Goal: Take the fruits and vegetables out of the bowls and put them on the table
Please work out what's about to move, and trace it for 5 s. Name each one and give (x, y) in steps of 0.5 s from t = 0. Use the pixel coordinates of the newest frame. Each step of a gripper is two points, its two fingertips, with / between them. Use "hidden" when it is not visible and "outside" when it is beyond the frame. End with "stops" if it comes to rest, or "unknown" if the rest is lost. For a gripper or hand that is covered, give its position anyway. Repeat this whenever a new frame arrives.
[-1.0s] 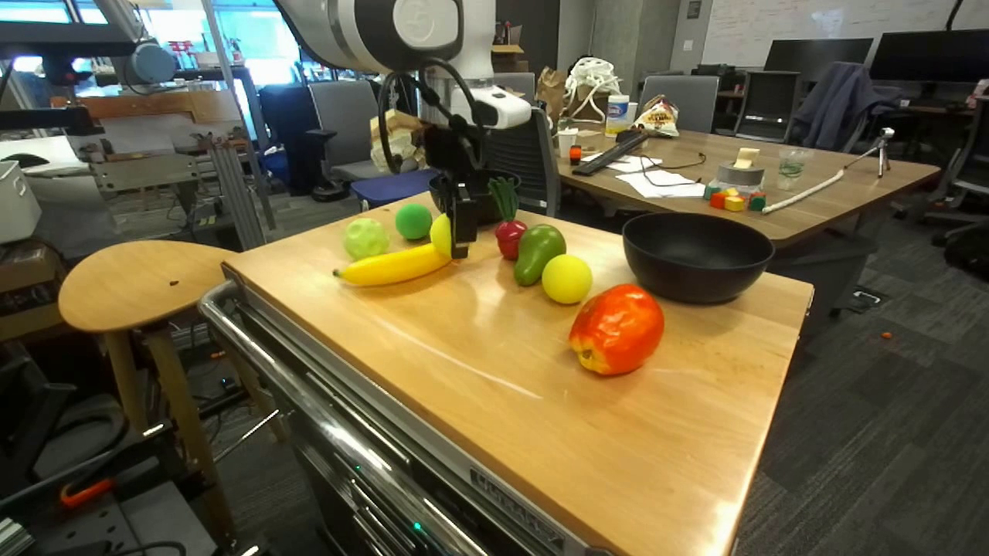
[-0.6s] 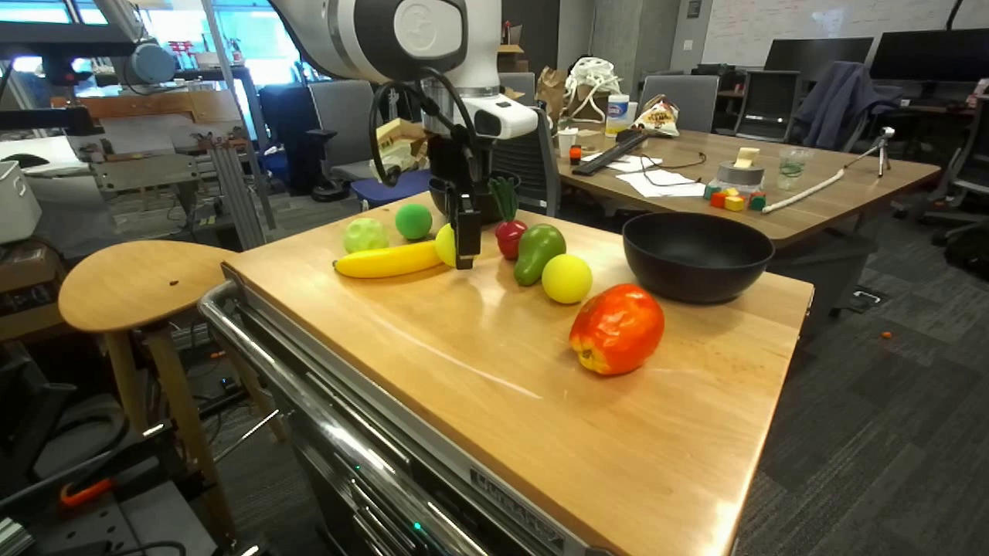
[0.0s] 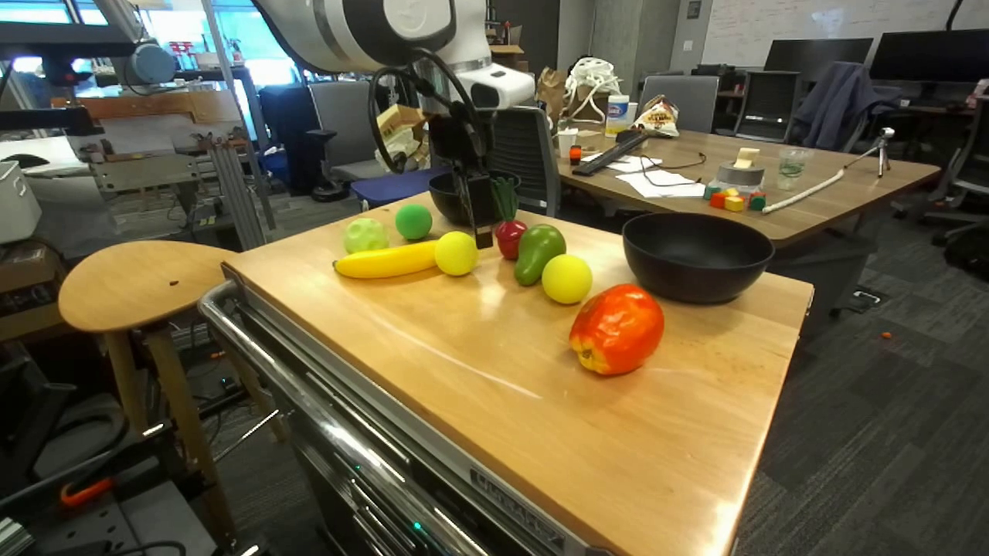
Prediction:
small red tomato: hidden hidden hidden hidden hidden hidden hidden hidden hidden (467, 214) (464, 246)
gripper: (485, 247)/(471, 221) (500, 157)/(482, 127) (483, 149)/(466, 120) (486, 165)/(469, 135) (495, 186)/(476, 160) (503, 213)/(489, 193) (503, 216)/(493, 203) (505, 185)/(493, 176) (484, 188)/(473, 176) (461, 248)/(457, 229) (447, 295)/(447, 275)

